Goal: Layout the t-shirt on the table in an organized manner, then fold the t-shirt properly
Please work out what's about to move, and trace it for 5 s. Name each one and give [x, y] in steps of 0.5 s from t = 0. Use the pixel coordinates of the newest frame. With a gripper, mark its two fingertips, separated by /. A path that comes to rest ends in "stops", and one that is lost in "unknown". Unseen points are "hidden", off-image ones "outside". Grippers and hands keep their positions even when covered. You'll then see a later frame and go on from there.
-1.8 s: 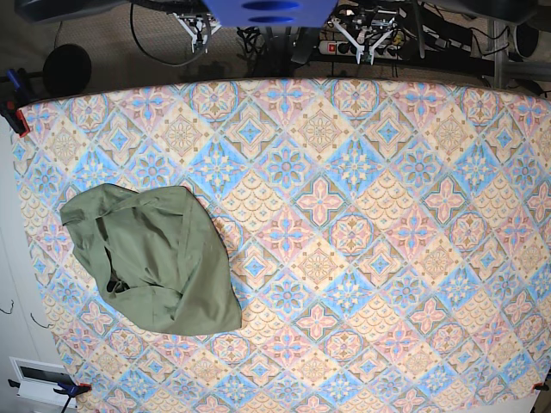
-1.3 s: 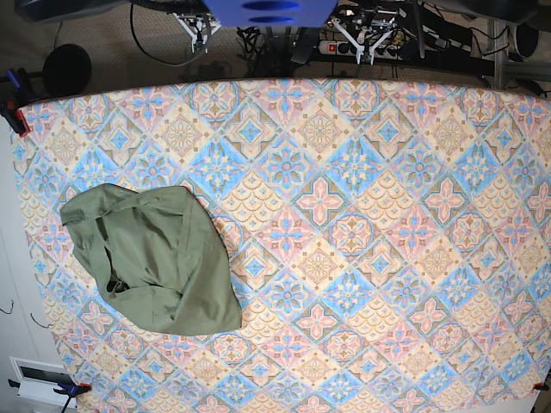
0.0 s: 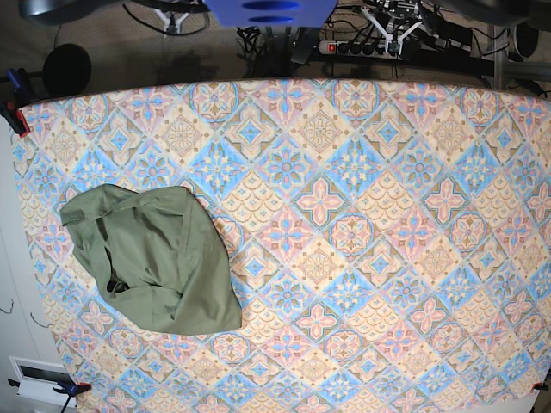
olive green t-shirt: [155, 260] [155, 260] [155, 260] [155, 260] [155, 260] [155, 260] [155, 260] [156, 261] [169, 252] [192, 237] [201, 228]
robot's left gripper: [387, 19]/[386, 19] [387, 10]/[386, 10] [381, 27]/[380, 27] [389, 68]/[388, 68] [383, 125]/[382, 124] [365, 190]/[364, 190] [372, 192]/[359, 189] [372, 189]/[360, 186] [366, 186]/[354, 183] [374, 183]/[362, 180] [393, 183]/[380, 181]
robot's right gripper: [184, 1]/[184, 1] [150, 1]/[150, 1] [133, 4]/[133, 4] [110, 43]/[110, 42] [103, 76]/[103, 76] [102, 157]/[97, 155] [122, 208]/[106, 201] [113, 206]/[100, 197] [137, 219]/[136, 218] [249, 175]/[248, 176] [277, 132]/[276, 136]

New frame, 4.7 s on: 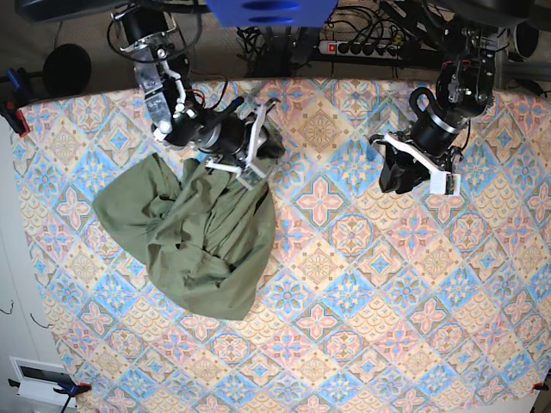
olive green t-shirt: [201, 231] [201, 226] [202, 221] [203, 217] [211, 219] [255, 219] [305, 208] [314, 206] [313, 206] stops
robot's left gripper: [390, 183]/[377, 182] [390, 203]/[377, 202] [342, 243]/[317, 236] [275, 264]/[251, 256] [287, 257]/[286, 256] [395, 264]/[394, 263] [474, 241]/[473, 241] [471, 232]/[470, 232] [466, 227]/[465, 227] stops
robot's right gripper: [277, 144]/[275, 146] [262, 133]/[259, 142] [222, 127]/[214, 137] [206, 137]/[196, 147] [166, 155]/[155, 161] [161, 192]/[143, 198] [160, 214]/[138, 221] [193, 230]/[173, 239] [184, 227]/[165, 233] [162, 222]/[143, 224] [173, 218]/[162, 218]

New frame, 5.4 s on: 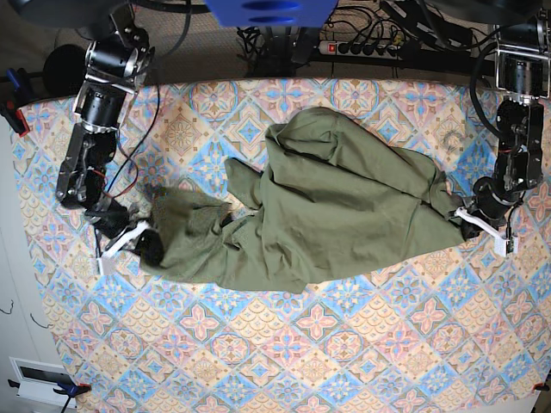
olive green t-shirt: [308, 209] [297, 250] [320, 387] [295, 347] [276, 311] [279, 311] [278, 311] [278, 313] [275, 324] [274, 328] [274, 330]
robot's left gripper: [462, 228]/[461, 228] [464, 281]/[464, 281] [495, 403]/[494, 403] [459, 284]/[458, 283] [429, 276]/[413, 274] [356, 259]/[343, 257] [365, 261]/[340, 256] [351, 246]/[349, 246] [405, 336]/[404, 336] outside [520, 403]/[518, 404]
robot's right gripper: [162, 251]/[161, 251] [133, 355]/[131, 355] outside [102, 337]/[100, 338] [104, 346]/[102, 347] [151, 346]/[149, 347] [149, 348]/[148, 349] [150, 348]/[148, 349] [135, 352]/[133, 353] [114, 358]/[112, 359] [91, 352]/[90, 352]

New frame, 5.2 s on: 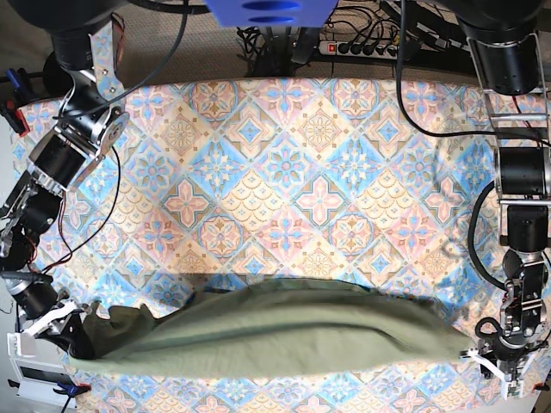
olive green t-shirt: [274, 330] [268, 321] [261, 311] [257, 304] [255, 304] [260, 308] [300, 315] [295, 293] stops
robot's left gripper: [499, 367]/[489, 369] [425, 328]/[416, 325] [366, 245]/[360, 242] [381, 267]/[360, 259] [380, 280]/[356, 268] [400, 330]/[399, 329] [491, 368]/[491, 368] [445, 332]/[431, 332] [425, 281]/[410, 277] [406, 248]/[393, 243] [377, 270]/[376, 270]
robot's right gripper: [93, 351]/[92, 351] [112, 347]/[110, 347] [112, 346]/[110, 346] [112, 346]/[110, 346] [111, 346]/[110, 346] [114, 322]/[113, 322] [120, 310]/[119, 310] [134, 307]/[133, 308] [131, 303]/[129, 303] [133, 304]/[132, 304] [136, 304]/[135, 304]

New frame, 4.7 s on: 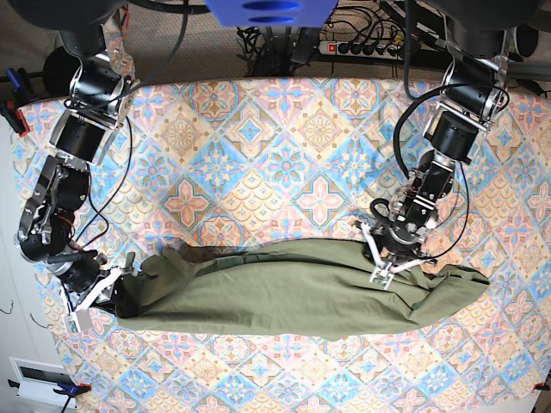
olive green t-shirt: [297, 289] [296, 290] [295, 290] [295, 290] [295, 290] [279, 291] [267, 286] [271, 279] [275, 278] stops
robot's left gripper: [392, 260]/[379, 254] [375, 290]/[374, 290] [436, 333]/[435, 333] [422, 283]/[406, 272] [414, 264]/[399, 249] [377, 281]/[377, 280] [473, 307]/[472, 307] [470, 262]/[464, 259] [404, 226]/[399, 220] [422, 229]/[397, 218] [382, 240]/[364, 226]
robot's right gripper: [136, 304]/[135, 304] [135, 304]/[134, 304] [134, 303]/[133, 303] [137, 297]/[135, 297] [137, 297]/[135, 297] [135, 296]/[134, 296] [114, 297]/[113, 297] [117, 287]/[115, 287] [110, 284]/[108, 284] stops

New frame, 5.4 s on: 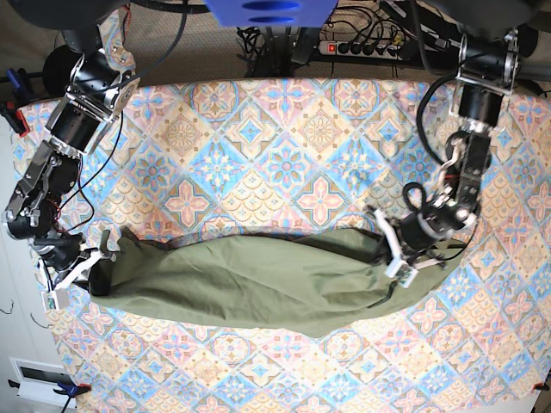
olive green t-shirt: [276, 281] [288, 268] [299, 255] [297, 253] [291, 249] [282, 245] stops
robot's left gripper: [380, 257]/[379, 256] [442, 204]/[441, 204] [443, 181]/[432, 177] [448, 163]/[436, 157] [460, 137]/[451, 132] [403, 139]/[394, 134] [384, 168]/[367, 153] [366, 173]/[356, 154] [374, 161]/[367, 143] [375, 157]/[368, 140] [378, 159]/[372, 145]
robot's right gripper: [109, 282]/[107, 282] [111, 283]/[110, 283] [121, 268]/[120, 268] [101, 263]/[99, 263] [91, 256]/[90, 257] stops

